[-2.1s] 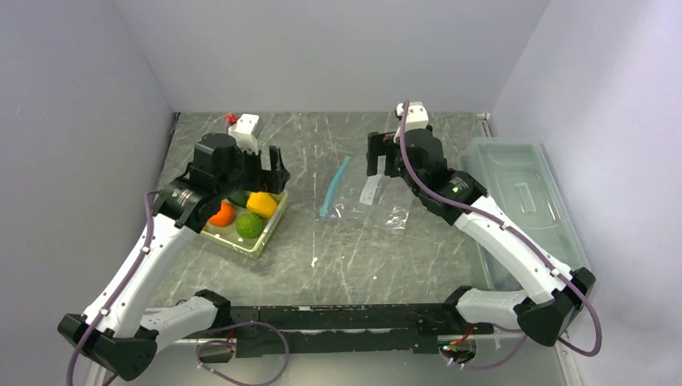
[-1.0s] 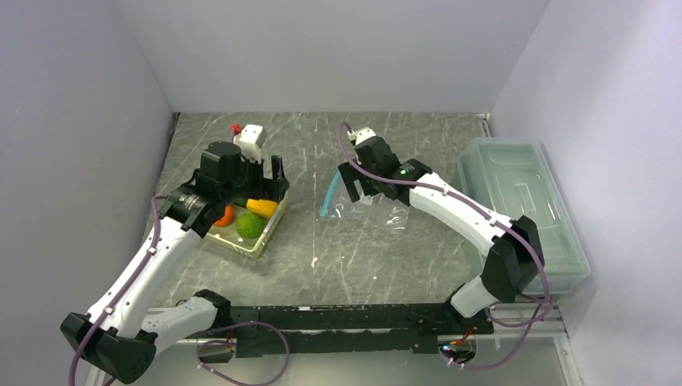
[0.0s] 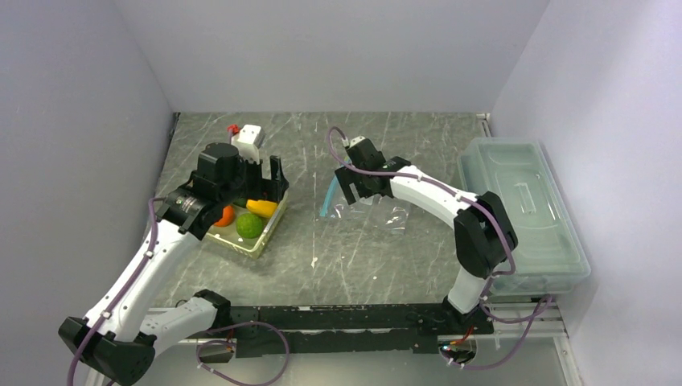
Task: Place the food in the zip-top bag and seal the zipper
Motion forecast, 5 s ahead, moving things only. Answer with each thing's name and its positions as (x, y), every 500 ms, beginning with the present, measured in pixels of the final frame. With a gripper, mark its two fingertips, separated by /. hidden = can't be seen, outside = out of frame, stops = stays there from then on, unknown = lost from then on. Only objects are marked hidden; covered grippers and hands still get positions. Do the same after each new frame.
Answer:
robot's right gripper: (352, 196)/(378, 185) (353, 198)/(379, 188) (355, 203)/(376, 196) (359, 203)/(366, 200) (364, 202)/(364, 202) (367, 195)/(367, 195) (350, 201)/(368, 195) (350, 223)/(372, 212) (352, 228)/(375, 216) (363, 221)/(370, 218) (367, 221)/(367, 221)

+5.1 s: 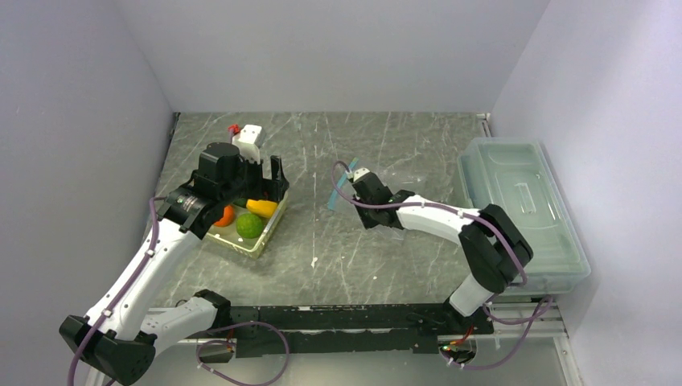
clear zip-top bag with blue zipper: (377, 199) (372, 195) (365, 189) (356, 186) (346, 187) (340, 189) stops
robot's left gripper: (257, 177)/(288, 184) (260, 179)/(290, 183) (261, 184)/(292, 185) (268, 185)/(296, 180) (281, 187)/(305, 178) (289, 190)/(310, 178) (289, 187)/(309, 176) (298, 187)/(313, 177) (311, 194)/(323, 187) (321, 193)/(321, 193) (322, 191)/(322, 191)
robot's right gripper: (366, 219)/(366, 219) (362, 214)/(362, 214) (362, 203)/(362, 203) (358, 203)/(359, 203) (353, 215)/(353, 215) (352, 216)/(352, 216) (352, 219)/(352, 219) (351, 220)/(351, 220) (351, 221)/(351, 221) (351, 221)/(351, 221) (351, 224)/(358, 214)

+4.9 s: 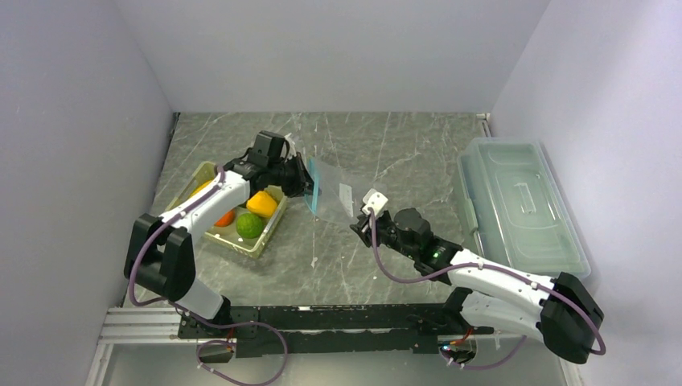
clear zip-top bag with blue zipper: (338, 192) (338, 187) (339, 191) (341, 199) (342, 198) (346, 198) (350, 200) (349, 198) (346, 194) (344, 188) (340, 178)
robot's left gripper: (320, 192)/(320, 192) (328, 182)/(328, 182) (337, 185)/(337, 185) (338, 189)/(338, 189) (341, 191)/(341, 191) (338, 188)/(338, 188) (337, 188)/(337, 188) (325, 179)/(325, 179) (318, 170)/(318, 170) (316, 168)/(316, 168) (309, 158)/(309, 158)
robot's right gripper: (351, 225)/(357, 217) (347, 210)/(361, 197) (350, 189)/(370, 180) (354, 180)/(373, 177) (349, 182)/(368, 181) (357, 194)/(372, 193) (371, 205)/(371, 205) (373, 207)/(373, 207) (370, 206)/(370, 206) (365, 203)/(373, 202) (373, 180)/(387, 178)

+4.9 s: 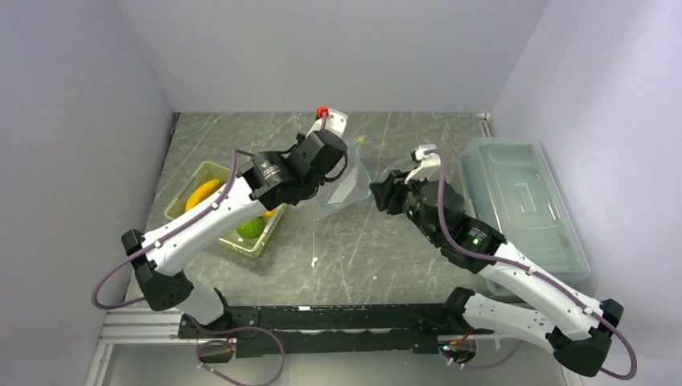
clear zip-top bag with blue zipper: (343, 181) (318, 154) (265, 150) (243, 153) (229, 161) (221, 166) (217, 167) (218, 166) (234, 164) (250, 168) (259, 175)
pale green basket: (228, 207) (228, 207) (228, 207) (228, 207) (228, 207) (228, 207) (233, 200) (278, 192) (320, 189) (344, 194) (352, 196)
yellow bell pepper: (261, 204) (261, 204) (261, 204) (261, 204) (261, 204) (261, 204) (260, 205) (302, 202) (343, 201) (364, 210) (370, 215)
orange: hidden (221, 214) (221, 214) (221, 214) (221, 214) (221, 214) (220, 199) (261, 200) (302, 191) (323, 191) (331, 194)
round green fruit: (249, 225) (249, 225) (249, 225) (249, 225) (249, 225) (249, 225) (237, 221) (280, 216) (319, 212) (339, 217) (345, 220)
banana: (201, 202) hidden (201, 202) (201, 202) (201, 202) (201, 202) hidden (259, 176) (302, 168) (328, 171) (336, 173)
dark green avocado: hidden hidden (235, 194) (235, 194) (235, 194) (235, 194) (240, 188) (285, 183) (332, 180) (355, 187) (363, 191)
robot's left gripper: (310, 160)/(310, 160) (288, 138)/(288, 138) (237, 138)/(237, 138) (211, 144)/(211, 144) (201, 154)/(201, 154) (194, 160)/(194, 160) (191, 161)/(191, 161) (197, 157)/(197, 157) (215, 154)/(215, 154) (236, 157)/(236, 157) (247, 162)/(247, 162)
robot's right gripper: (372, 183)/(385, 181) (372, 172)/(387, 168) (330, 183)/(344, 177) (288, 184)/(302, 178) (266, 183)/(277, 178) (266, 192)/(274, 188) (274, 193)/(274, 193) (318, 191)/(319, 191) (361, 192)/(361, 192) (387, 205)/(388, 205) (387, 211)/(399, 210)

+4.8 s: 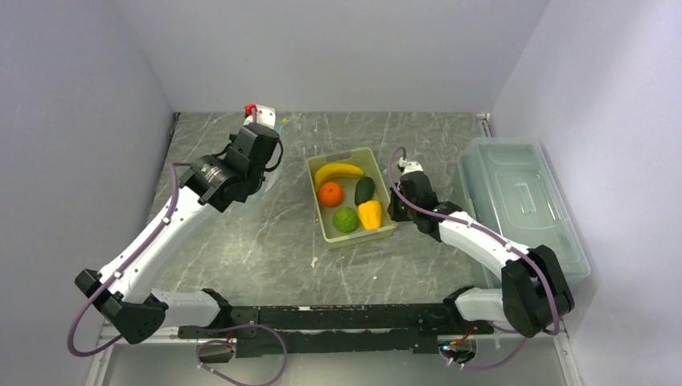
clear zip-top bag with blue zipper: (260, 172) (258, 182) (258, 195) (259, 206) (260, 208) (261, 210) (261, 210) (264, 208) (269, 207) stops
yellow bell pepper: (370, 214) (370, 216) (370, 216) (370, 216) (370, 216) (370, 216) (364, 192) (342, 175) (322, 171) (304, 177) (299, 180)
robot's left gripper: (246, 161)/(246, 161) (245, 160)/(245, 160) (251, 170)/(251, 170) (257, 178)/(257, 178) (257, 182)/(257, 182) (257, 183)/(257, 183) (259, 184)/(259, 184) (266, 186)/(266, 186) (271, 188)/(271, 188) stops
robot's right gripper: (389, 209)/(392, 209) (385, 203)/(400, 202) (366, 197)/(383, 195) (360, 209)/(382, 205) (360, 215)/(381, 211) (362, 213)/(382, 210) (356, 188)/(377, 185) (338, 171)/(355, 169) (318, 165)/(332, 164) (296, 172)/(310, 172) (294, 168)/(307, 170)

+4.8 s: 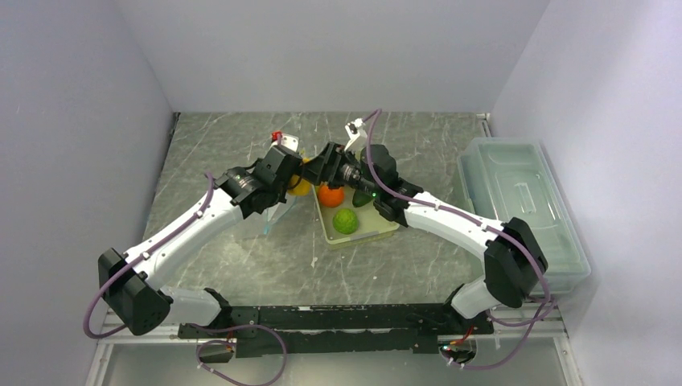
yellow bell pepper: (299, 178) (297, 185) (294, 193) (292, 199) (286, 194) (292, 198) (291, 204) (265, 211) (253, 214) stops
robot's right gripper: (294, 171)/(307, 172) (289, 169)/(301, 172) (285, 178)/(299, 179) (286, 195)/(304, 193) (278, 189)/(296, 186) (285, 195)/(304, 192) (286, 206)/(304, 202) (274, 198)/(301, 192) (277, 192)/(304, 186) (306, 184)/(336, 177) (346, 191)/(375, 191)

